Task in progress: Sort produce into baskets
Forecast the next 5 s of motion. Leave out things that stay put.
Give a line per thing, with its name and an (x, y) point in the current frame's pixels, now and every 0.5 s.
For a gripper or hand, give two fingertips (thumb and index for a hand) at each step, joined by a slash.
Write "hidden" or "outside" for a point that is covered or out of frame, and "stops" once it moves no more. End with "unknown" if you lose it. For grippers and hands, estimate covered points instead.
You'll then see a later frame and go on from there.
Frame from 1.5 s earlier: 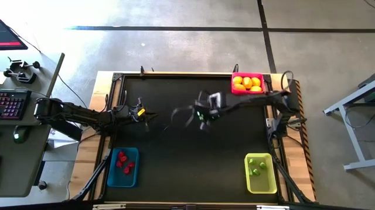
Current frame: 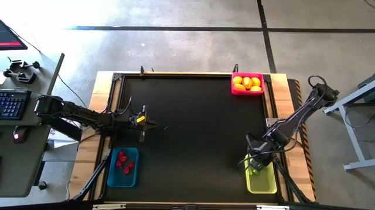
left gripper: (161, 124)/(161, 125) (161, 125)/(161, 126) (157, 122)/(157, 124) (153, 117)/(153, 118) (151, 112)/(151, 113) (151, 110)/(151, 111) (149, 108)/(149, 109) (146, 101)/(146, 102) (144, 98)/(145, 99) stops
right gripper: (253, 164)/(258, 169) (252, 162)/(259, 168) (243, 149)/(252, 156) (221, 122)/(223, 125) (213, 106)/(213, 107) (214, 103)/(214, 104) (219, 103)/(219, 104) (230, 99)/(229, 100) (236, 96)/(236, 97) (239, 96)/(238, 97) (242, 95)/(241, 96)

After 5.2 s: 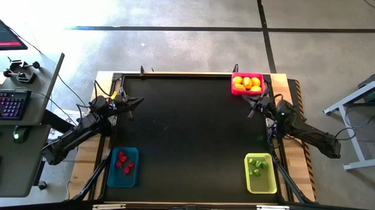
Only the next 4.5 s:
left gripper: (144, 98)/(144, 99) (145, 102)/(146, 103) (147, 106)/(147, 107) (149, 110)/(149, 111) stops
human hand: outside outside outside (29, 152)/(22, 137) (28, 144)/(24, 132) (28, 138)/(26, 127) stops

